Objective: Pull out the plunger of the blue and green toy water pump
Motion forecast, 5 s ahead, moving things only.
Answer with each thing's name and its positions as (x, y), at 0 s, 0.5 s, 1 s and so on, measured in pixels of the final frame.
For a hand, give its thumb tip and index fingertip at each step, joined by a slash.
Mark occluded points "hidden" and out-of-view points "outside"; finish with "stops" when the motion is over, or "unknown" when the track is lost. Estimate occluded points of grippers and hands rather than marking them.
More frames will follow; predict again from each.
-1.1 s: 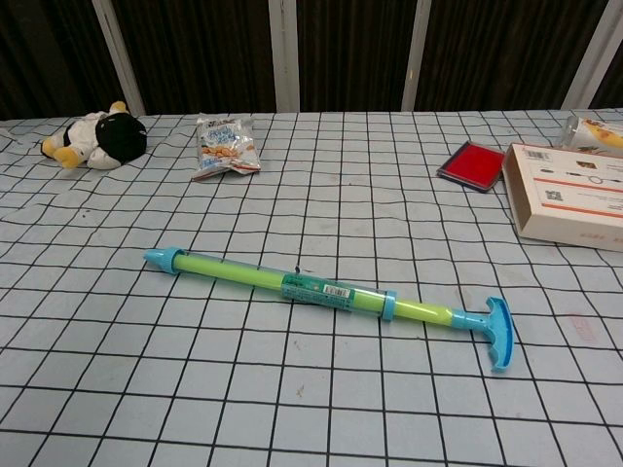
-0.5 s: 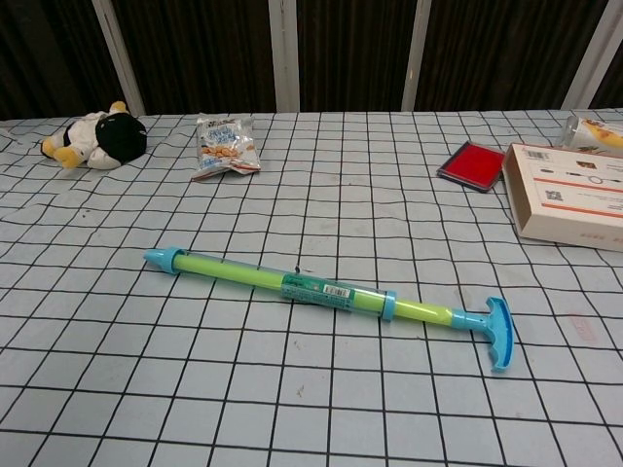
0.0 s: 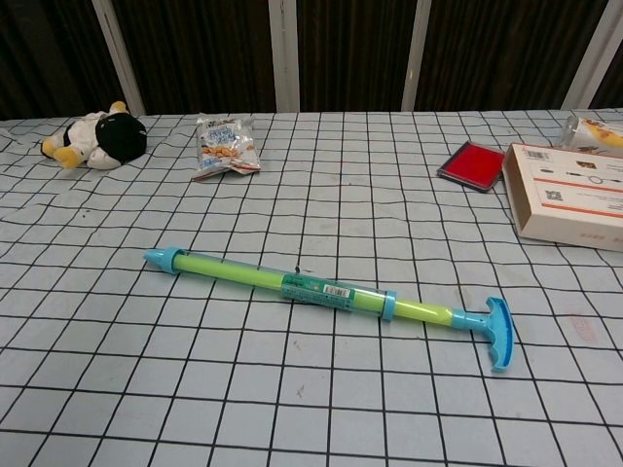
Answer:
blue and green toy water pump: (331, 294) (331, 294) (331, 294) (331, 294) (331, 294) (334, 294) (343, 288) (343, 286) (341, 289) (343, 289) (347, 290)
left robot hand: outside outside outside outside outside outside outside outside (131, 257)/(153, 210) (159, 267)/(179, 224) (181, 276)/(197, 240)
right robot hand: outside (621, 265)/(621, 230) (522, 305)/(508, 270) (473, 325)/(462, 293) (465, 335)/(460, 308) (469, 331)/(474, 310) (482, 314)/(484, 294) (483, 311)/(485, 290) (480, 318)/(483, 297) (483, 317)/(485, 297) (488, 319)/(490, 298)

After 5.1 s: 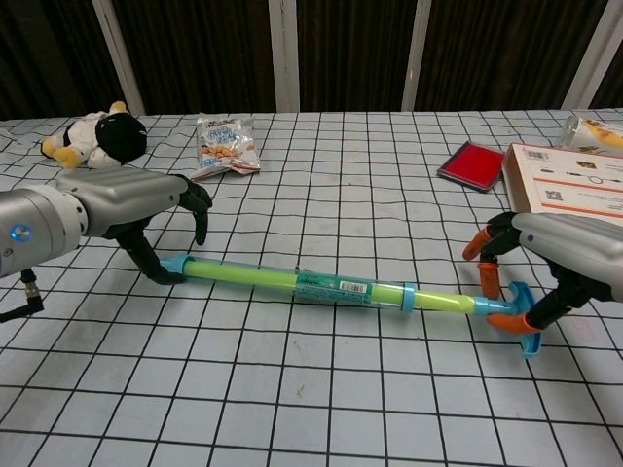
blue and green toy water pump: (348, 290) (351, 290) (349, 281) (344, 265) (348, 255) (363, 249) (378, 247) (391, 251) (399, 254) stops
left robot hand: (185, 278)/(201, 243) (200, 285)/(209, 260) (195, 271)/(200, 251) (159, 264)/(164, 244) (125, 265)/(130, 245) (111, 267)/(117, 246) (111, 267)/(116, 247) (111, 274)/(129, 235) (100, 284)/(135, 213) (83, 289)/(125, 196) outside
right robot hand: (489, 319)/(492, 299) (492, 320)/(496, 301) (498, 312)/(502, 292) (521, 288)/(525, 268) (567, 269)/(571, 249) (609, 256)/(610, 235) (621, 251)/(621, 230) outside outside outside outside

